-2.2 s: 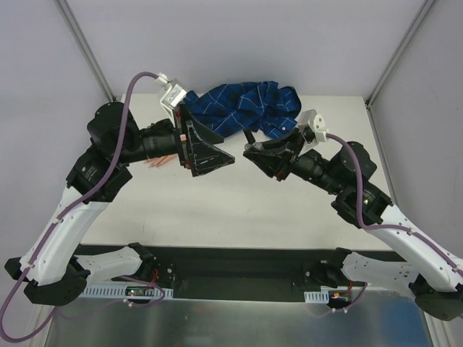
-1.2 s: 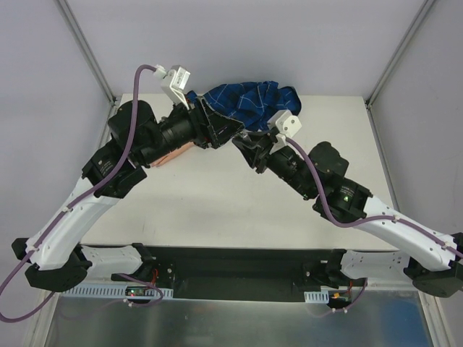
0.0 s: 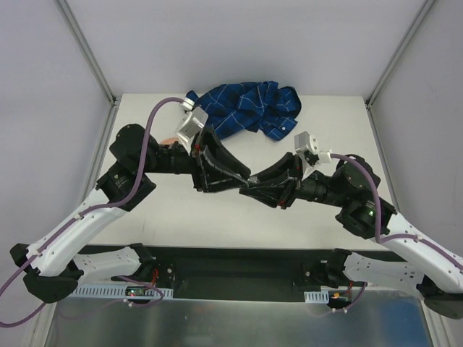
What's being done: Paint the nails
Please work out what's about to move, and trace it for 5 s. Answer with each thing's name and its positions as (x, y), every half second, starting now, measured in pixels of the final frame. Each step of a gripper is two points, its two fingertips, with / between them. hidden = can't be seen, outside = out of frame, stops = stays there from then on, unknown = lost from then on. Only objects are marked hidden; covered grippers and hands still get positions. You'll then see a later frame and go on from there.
nail polish bottle with black cap: (250, 179) (258, 141) (255, 135) (251, 137) (254, 145) (250, 153) (246, 157) (245, 148) (241, 150) (245, 168) (239, 163)
robot's left gripper: (251, 172)/(249, 183) (221, 123)/(238, 142) (236, 118)/(255, 126) (244, 121)/(255, 125) (257, 138)/(258, 139) (249, 170)/(247, 175) (229, 132)/(234, 152) (236, 128)/(247, 133) (250, 137)/(252, 138) (249, 172)/(247, 175) (235, 148)/(232, 180)
robot's right gripper: (241, 186)/(241, 181) (252, 149)/(256, 145) (249, 141)/(253, 137) (246, 143)/(250, 139) (245, 149)/(250, 145) (236, 184)/(236, 178) (240, 164)/(242, 159) (238, 153)/(242, 148) (235, 154)/(240, 149) (235, 190)/(233, 184) (242, 169)/(243, 164)

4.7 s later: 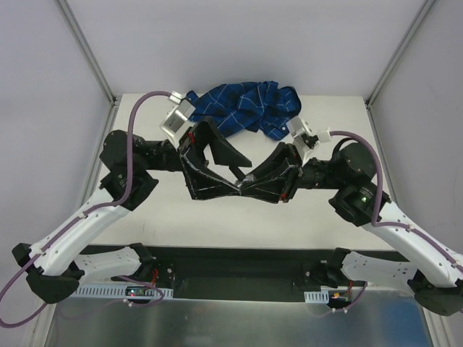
nail polish bottle with black cap: (242, 177) (237, 151) (241, 151) (244, 152) (244, 150) (244, 148) (244, 145) (245, 152) (246, 160) (248, 152) (249, 147)
robot's left gripper: (251, 163)/(241, 188) (229, 130)/(239, 150) (232, 135)/(241, 139) (248, 146)/(248, 148) (252, 154)/(245, 177) (225, 119)/(241, 131) (241, 131)/(247, 132) (253, 145)/(254, 146) (246, 156)/(240, 173) (233, 127)/(244, 142) (249, 136)/(254, 137)
robot's right gripper: (237, 188)/(236, 182) (235, 162)/(238, 156) (230, 153)/(235, 149) (237, 157)/(240, 152) (238, 182)/(238, 177) (239, 156)/(243, 152) (239, 149)/(244, 145) (243, 160)/(246, 156) (238, 184)/(237, 178) (242, 160)/(246, 156) (244, 151)/(248, 148)

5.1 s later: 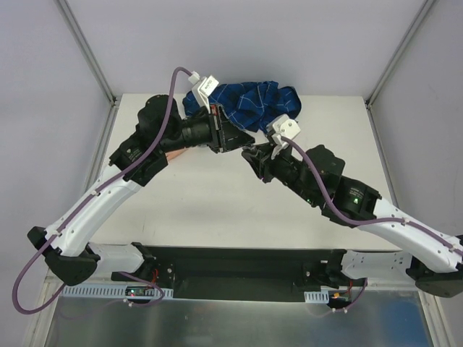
nail polish bottle with black cap: (250, 147) (240, 166) (241, 154) (235, 158) (242, 150) (244, 170) (240, 176) (246, 161) (249, 160) (248, 176) (246, 182)
robot's left gripper: (255, 139)/(256, 140) (246, 155)/(245, 158) (236, 138)/(247, 151) (236, 138)/(246, 140) (244, 141)/(245, 141) (245, 165)/(245, 167) (238, 139)/(243, 158) (240, 145)/(249, 150) (250, 149)/(251, 150) (247, 167)/(246, 169) (248, 162)/(246, 172)
robot's right gripper: (244, 151)/(249, 147) (233, 173)/(232, 168) (233, 163)/(235, 159) (231, 162)/(235, 157) (238, 151)/(243, 147) (237, 184)/(237, 178) (235, 184)/(236, 178) (240, 167)/(243, 162) (245, 165)/(249, 160) (242, 189)/(242, 183) (240, 191)/(240, 185)

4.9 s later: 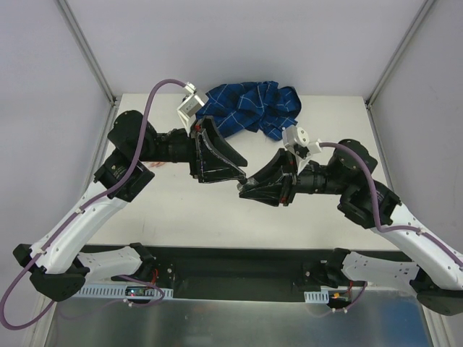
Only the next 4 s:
nail polish bottle with black cap: (246, 183) (246, 174) (231, 156) (238, 174) hidden hidden hidden (259, 181) (259, 181)
robot's left gripper: (248, 162)/(246, 172) (247, 164)/(247, 165) (232, 145)/(234, 147) (237, 163)/(239, 164) (262, 177)/(264, 178) (264, 175)/(266, 176) (260, 173)/(267, 178) (245, 150)/(267, 163) (181, 132)/(206, 144)
robot's right gripper: (240, 192)/(240, 185) (239, 182)/(240, 177) (246, 180)/(262, 160) (293, 184)/(316, 175) (324, 191)/(348, 189) (324, 192)/(348, 191) (322, 192)/(346, 190) (321, 181)/(349, 179) (313, 166)/(346, 161)

